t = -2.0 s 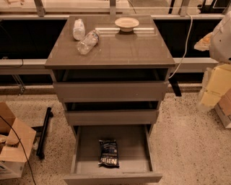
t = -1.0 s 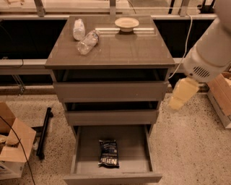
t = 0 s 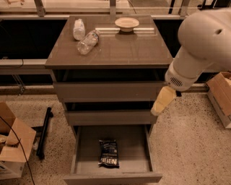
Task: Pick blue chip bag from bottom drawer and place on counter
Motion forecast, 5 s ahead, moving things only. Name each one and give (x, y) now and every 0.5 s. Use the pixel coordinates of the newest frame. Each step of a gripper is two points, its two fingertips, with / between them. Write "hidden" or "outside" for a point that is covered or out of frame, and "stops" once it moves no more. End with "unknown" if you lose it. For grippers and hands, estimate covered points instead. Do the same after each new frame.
robot gripper with yellow fingers: (153, 114)/(161, 106) (139, 117)/(151, 109) (127, 122)/(143, 113) (124, 125)/(143, 116) (118, 132)/(144, 122) (115, 136)/(144, 129) (112, 136)/(141, 132) (108, 137)/(135, 138) (107, 141)/(133, 145) (106, 145)/(131, 149) (101, 146)/(126, 152)

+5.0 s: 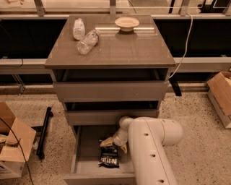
blue chip bag: (109, 154) (109, 154) (110, 152) (111, 150) (112, 147) (123, 140) (134, 140) (150, 152) (161, 142) (165, 125) (164, 108)
robot gripper with yellow fingers: (101, 146)/(126, 152) (99, 150)/(121, 157) (101, 151)/(119, 157) (105, 151)/(117, 155) (109, 151)/(116, 153) (120, 144)/(126, 147) (131, 143)/(138, 147) (149, 157)/(155, 158) (160, 147)/(166, 148) (165, 131)/(171, 131) (165, 115)/(171, 115)

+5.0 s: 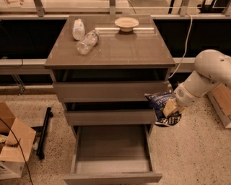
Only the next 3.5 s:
blue chip bag: (164, 108) (157, 93) (151, 77) (147, 60) (139, 41) (127, 30) (121, 34) (123, 33)
robot gripper with yellow fingers: (165, 115)/(171, 115) (158, 101)/(164, 100) (151, 86)/(156, 85) (148, 70)/(153, 69) (140, 51)/(146, 51) (129, 39)/(134, 39) (123, 42)/(129, 42) (125, 41)/(130, 41)

